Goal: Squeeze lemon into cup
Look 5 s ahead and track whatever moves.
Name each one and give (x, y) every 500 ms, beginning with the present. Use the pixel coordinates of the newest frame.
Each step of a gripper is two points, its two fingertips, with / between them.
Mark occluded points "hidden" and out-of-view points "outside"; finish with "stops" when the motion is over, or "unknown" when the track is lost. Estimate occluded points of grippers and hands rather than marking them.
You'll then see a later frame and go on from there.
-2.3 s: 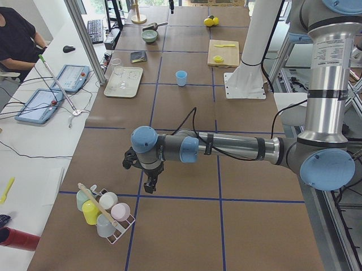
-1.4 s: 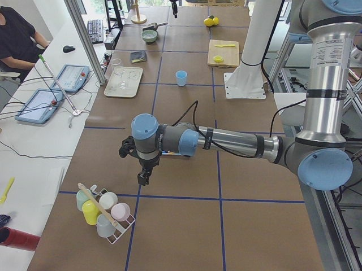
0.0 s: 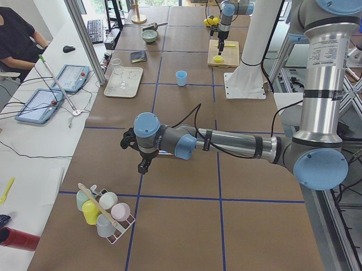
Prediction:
lemon slice: (218, 58) (218, 58) (218, 58) (218, 59) (218, 59) (214, 60) (215, 59) (214, 58) (214, 57) (209, 57) (199, 60)
robot's right gripper: (218, 56)/(218, 50) (219, 61)/(219, 55) (217, 61)/(217, 55) (217, 63)/(217, 57) (216, 62)/(216, 58) (214, 60)/(214, 58) (214, 59)/(214, 57) (214, 59)/(214, 56) (214, 58)/(214, 55) (211, 56)/(211, 53) (202, 56)/(203, 54)

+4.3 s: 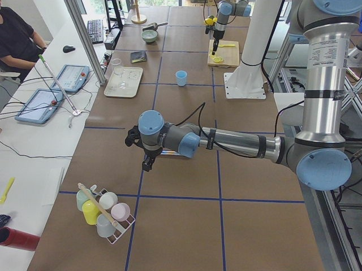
lemon slice: (213, 56) (203, 59) (193, 61) (183, 64) hidden hidden hidden hidden hidden hidden hidden
robot's left gripper: (150, 168)/(159, 151) (151, 169)/(160, 152) (151, 170)/(160, 153) (151, 169)/(160, 153) (151, 169)/(160, 152) (151, 168)/(160, 151) (151, 167)/(159, 150) (152, 154)/(156, 140) (154, 155)/(158, 142) (158, 157)/(161, 145) (160, 156)/(161, 150)
robot's right gripper: (212, 56)/(213, 54) (207, 56)/(208, 53) (194, 58)/(195, 56) (181, 66)/(183, 63) (177, 72)/(180, 69) (177, 73)/(181, 69) (178, 73)/(182, 68) (176, 56)/(180, 51) (176, 51)/(179, 46) stops

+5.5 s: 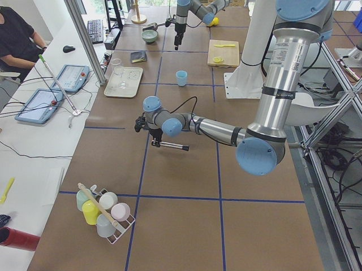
steel muddler with black tip: (171, 146) (173, 115) (174, 84) (176, 68) (176, 64) (176, 61) (176, 65) (176, 64) (176, 59) (174, 54) (171, 60)
robot's left gripper: (158, 146)/(159, 142) (156, 108)/(158, 104) (167, 74)/(170, 71) (164, 54)/(167, 52) (166, 52)/(169, 49) (170, 55)/(172, 52) (171, 59)/(172, 56) (170, 62)/(172, 60) (170, 58)/(172, 56) (167, 44)/(169, 42) (159, 50)/(161, 46)
robot's right gripper: (176, 51)/(179, 46) (177, 48)/(180, 43) (176, 45)/(180, 40) (175, 43)/(179, 38) (175, 39)/(177, 34) (175, 33)/(176, 28) stops

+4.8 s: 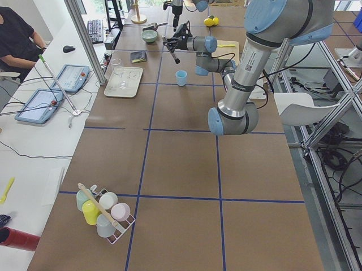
steel muddler with black tip: (171, 50) (170, 79) (169, 109) (169, 130) (170, 142) (171, 154) (171, 153) (172, 153) stops
robot's left gripper: (163, 44)/(166, 41) (151, 66)/(153, 63) (153, 105)/(155, 101) (157, 140)/(158, 136) (158, 154)/(158, 150) (158, 157)/(159, 153) (158, 158)/(159, 154) (158, 157)/(159, 153) (161, 156)/(162, 152) (161, 156)/(162, 150) (159, 150)/(162, 140)

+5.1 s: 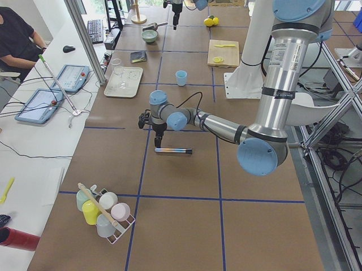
robot's left gripper: (159, 148)/(161, 137) (149, 149)/(154, 136) (146, 173)/(155, 157) (153, 198)/(161, 178) (158, 197)/(163, 176) (153, 196)/(159, 176) (155, 193)/(161, 173) (155, 194)/(161, 173) (155, 194)/(160, 173) (160, 195)/(164, 174) (162, 194)/(166, 174)
robot's right gripper: (175, 31)/(177, 26) (173, 25)/(174, 20) (171, 15)/(171, 10) (176, 9)/(175, 5) stops

